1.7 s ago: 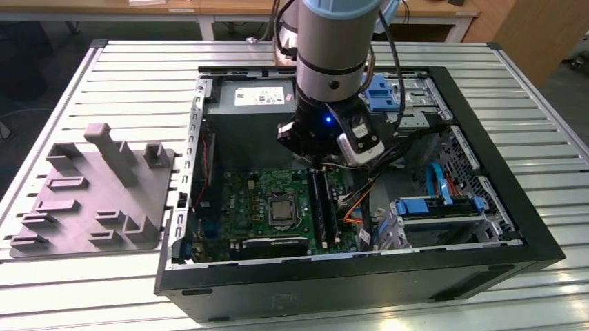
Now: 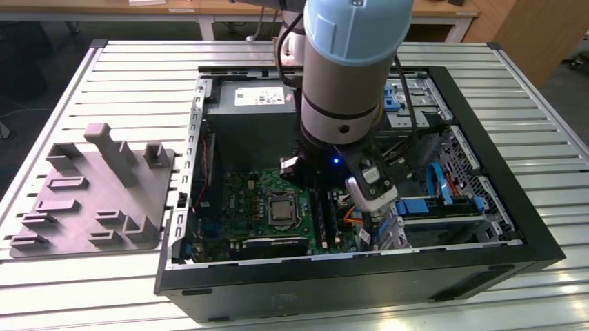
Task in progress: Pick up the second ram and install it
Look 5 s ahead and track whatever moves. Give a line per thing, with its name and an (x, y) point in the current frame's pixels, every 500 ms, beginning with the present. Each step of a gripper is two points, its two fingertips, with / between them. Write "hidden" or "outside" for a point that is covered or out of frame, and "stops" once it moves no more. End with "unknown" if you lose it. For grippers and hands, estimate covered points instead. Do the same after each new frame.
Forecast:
gripper: (321, 197)/(321, 197) (322, 204)/(322, 204) (322, 209)/(322, 209) (324, 212)/(324, 212) (324, 215)/(324, 215) stops

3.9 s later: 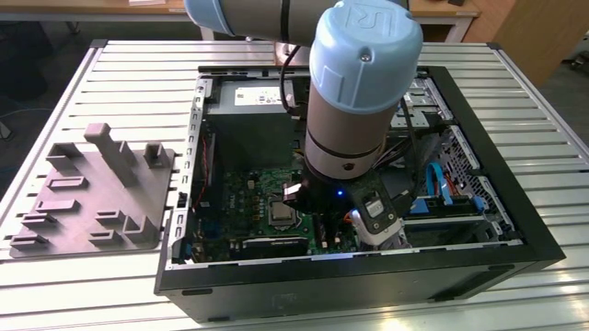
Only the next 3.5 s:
gripper: (323, 219)/(323, 219) (323, 219)/(323, 219) (323, 219)/(323, 219) (323, 218)/(323, 218) (325, 213)/(325, 213) (327, 206)/(327, 206) (327, 206)/(327, 206) (325, 197)/(325, 197)

